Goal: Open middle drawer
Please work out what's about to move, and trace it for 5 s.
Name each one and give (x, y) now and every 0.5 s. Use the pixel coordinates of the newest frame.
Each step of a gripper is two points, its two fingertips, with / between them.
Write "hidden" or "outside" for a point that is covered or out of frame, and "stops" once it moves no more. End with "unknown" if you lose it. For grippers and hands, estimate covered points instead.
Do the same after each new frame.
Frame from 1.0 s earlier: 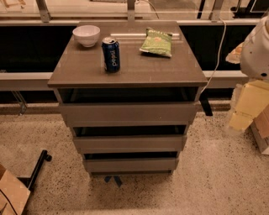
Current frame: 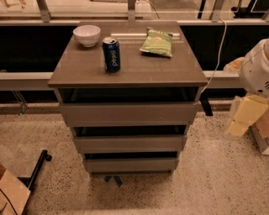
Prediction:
robot gripper: (230, 137)/(224, 69) (218, 140)/(215, 79) (210, 144)/(207, 88) (199, 149)/(198, 96) (188, 155)/(188, 105) (177, 159)/(178, 112) (170, 159)/(173, 116) (167, 159)/(171, 119) (166, 163)/(169, 123) (166, 163)/(170, 127) (166, 163)/(171, 129)

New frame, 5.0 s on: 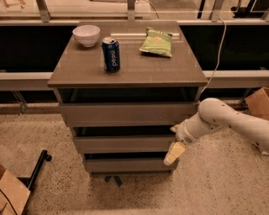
gray-brown drawer: (130, 141) (130, 141) (130, 141) (130, 141) (130, 141) (129, 143) (129, 145) (129, 145) (129, 145) (130, 149) (130, 151)
robot gripper: (166, 163)/(171, 129) (166, 164)/(173, 131) (164, 159)/(171, 130) (161, 156)/(169, 130) (160, 154)/(168, 131) (162, 149)/(167, 135) (163, 147)/(166, 138) (163, 147)/(165, 138) (163, 147)/(165, 138) (162, 157)/(165, 143) (164, 168)/(172, 144)

